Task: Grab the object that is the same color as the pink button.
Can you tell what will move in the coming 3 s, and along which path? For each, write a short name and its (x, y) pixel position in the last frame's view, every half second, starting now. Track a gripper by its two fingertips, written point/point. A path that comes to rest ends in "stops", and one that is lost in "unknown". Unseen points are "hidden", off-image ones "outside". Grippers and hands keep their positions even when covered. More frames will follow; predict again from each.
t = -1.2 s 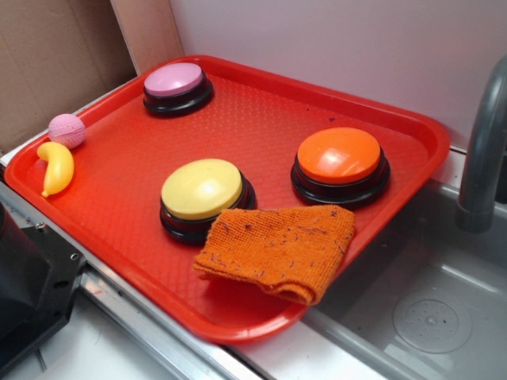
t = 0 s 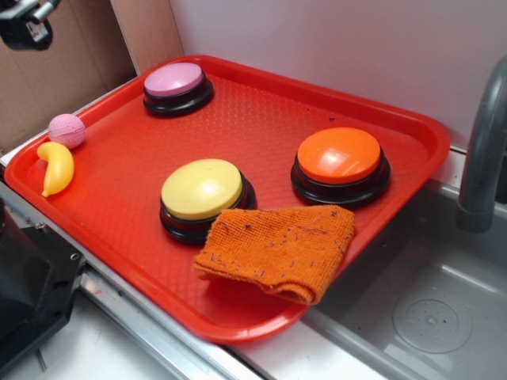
pink ball: (67, 131) (68, 132) (70, 132) (71, 132) (70, 131) (72, 115) (86, 88)
robot's right gripper: outside/(37, 51) (9, 102)/(65, 103) (25, 131)/(78, 133) (34, 142)/(85, 143) (49, 139)/(81, 140) (50, 124)/(78, 124) (74, 96)/(101, 95)

